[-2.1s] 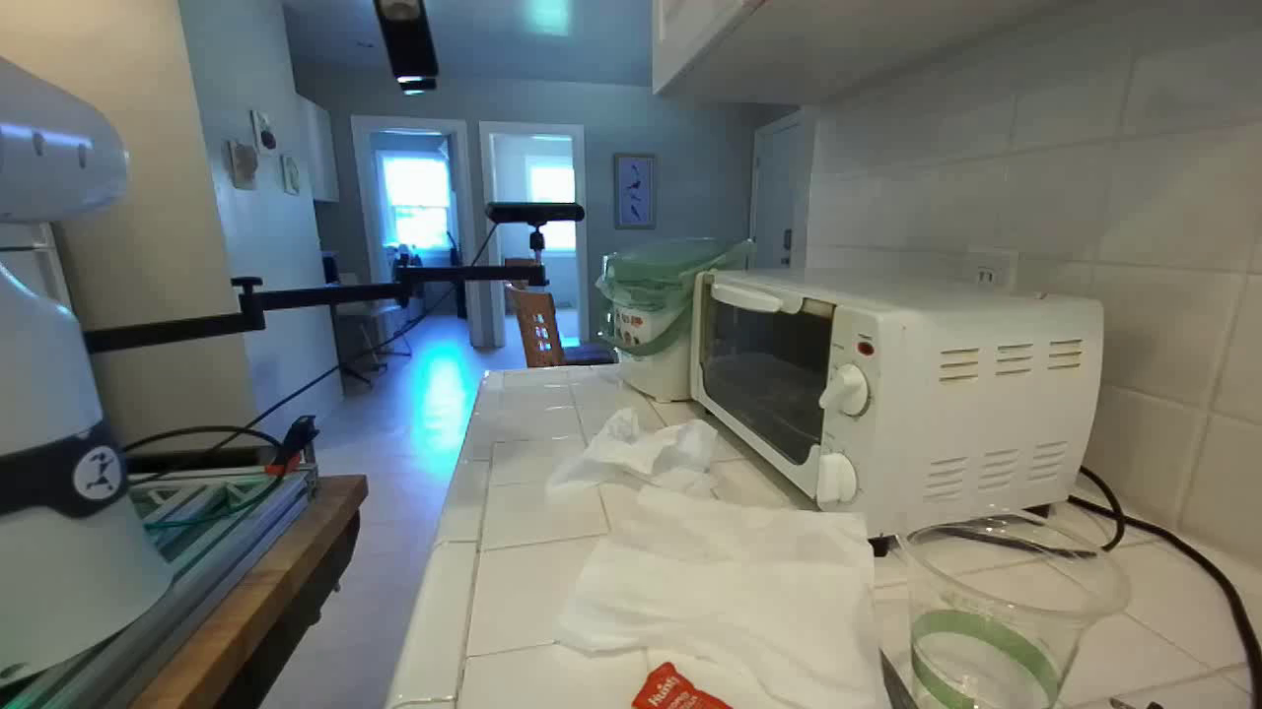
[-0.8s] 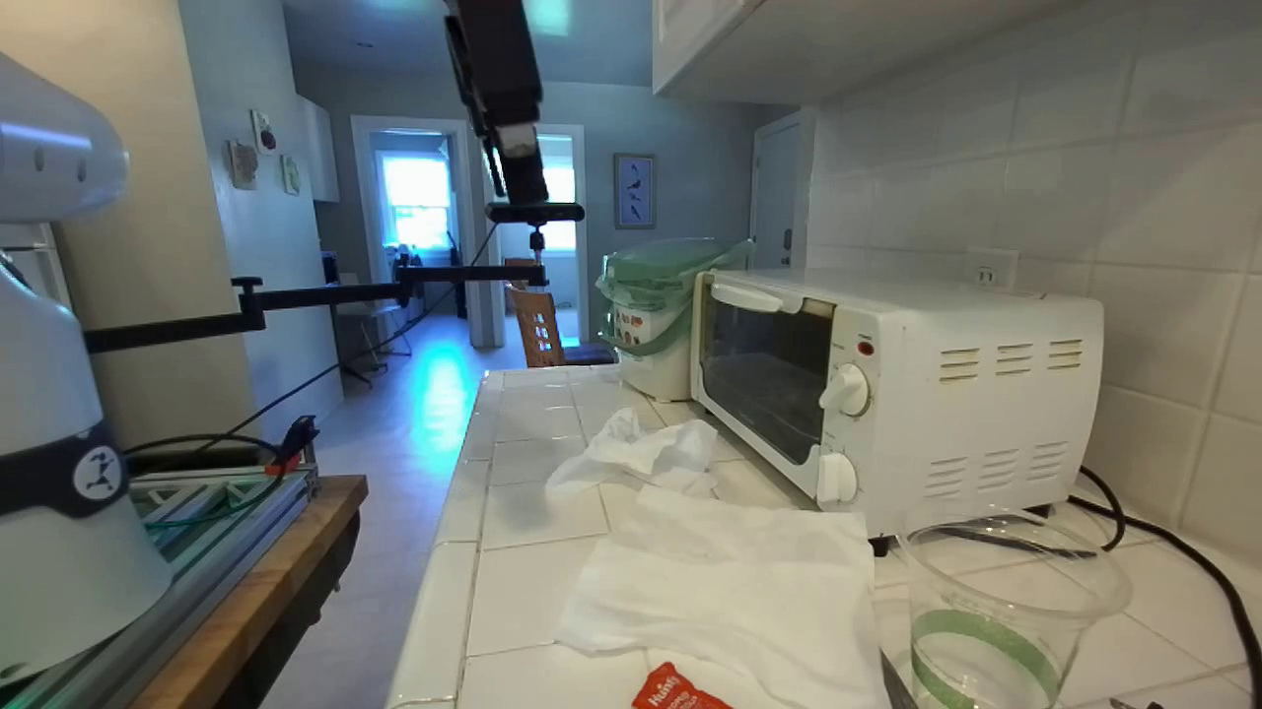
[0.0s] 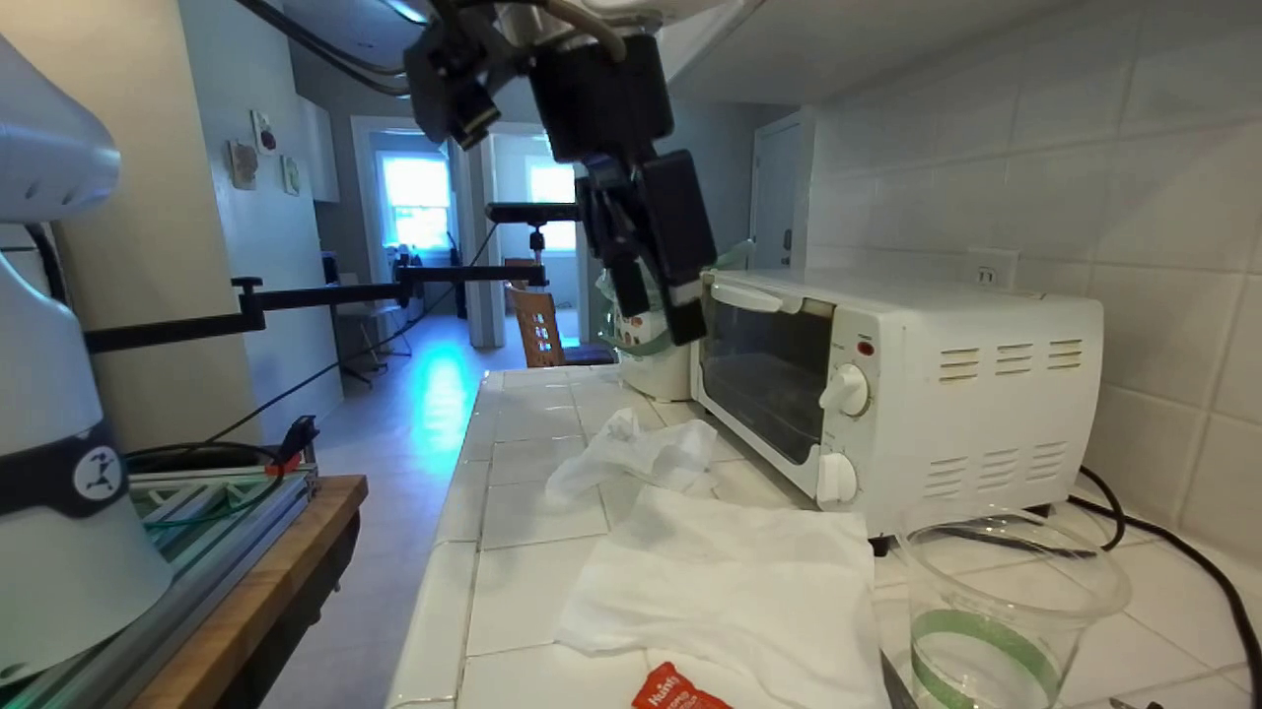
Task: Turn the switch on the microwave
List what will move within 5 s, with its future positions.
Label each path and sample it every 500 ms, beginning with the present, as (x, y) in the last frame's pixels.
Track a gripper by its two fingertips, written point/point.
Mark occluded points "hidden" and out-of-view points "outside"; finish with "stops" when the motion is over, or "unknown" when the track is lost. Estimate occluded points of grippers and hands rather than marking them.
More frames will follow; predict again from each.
gripper: (688, 337)/(638, 315) (761, 365)/(696, 343) (766, 366)/(700, 344) (795, 386)/(731, 359) (822, 428)/(754, 391) (838, 483)/(776, 447) (853, 474)/(802, 448) (854, 500)/(809, 474) (852, 504)/(818, 483) (843, 496)/(828, 487) (843, 494)/(832, 487)

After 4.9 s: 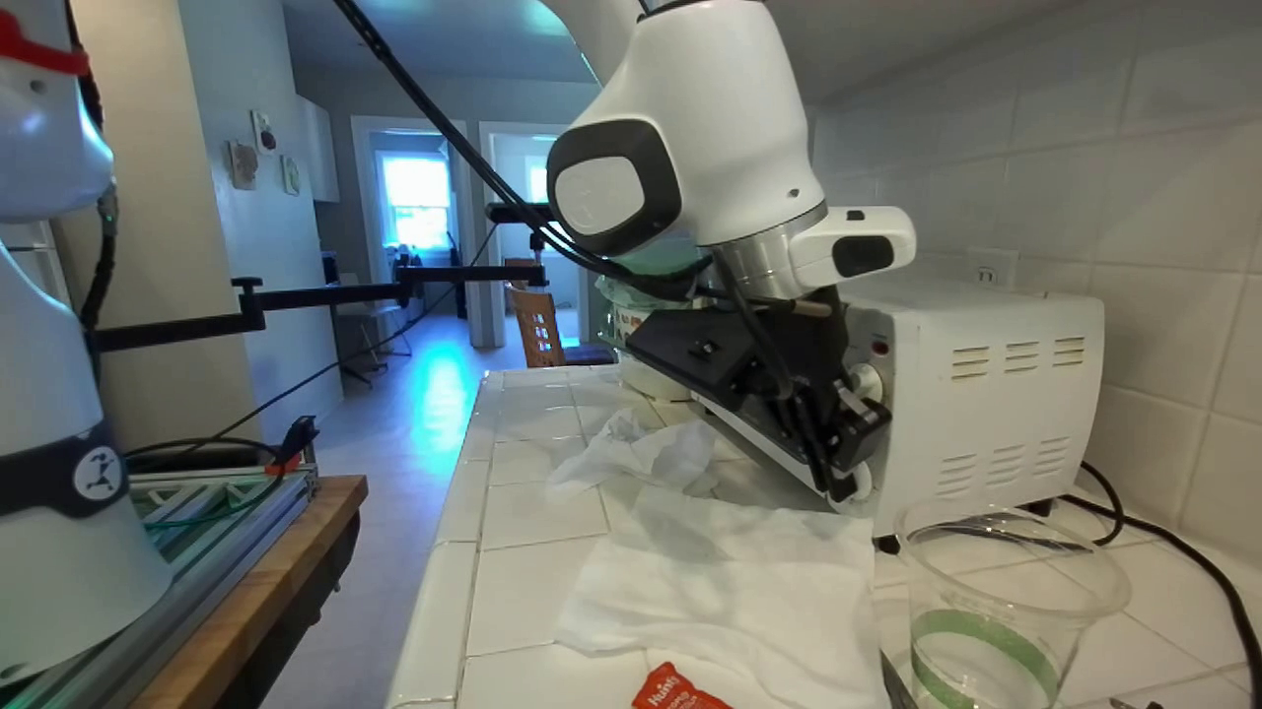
white toaster oven: (899, 396) (894, 394) (885, 391) (879, 390) (875, 389) (870, 388) (868, 387) (866, 386) stops
gripper: (843, 494)/(832, 487) (836, 486)/(825, 478) (822, 482)/(812, 472) (806, 479)/(798, 468) (795, 475)/(787, 463) (791, 473)/(784, 461) (788, 472)/(779, 453) (789, 471)/(751, 411) (763, 429)/(711, 372) (765, 394)/(714, 362) (738, 312)/(698, 309)

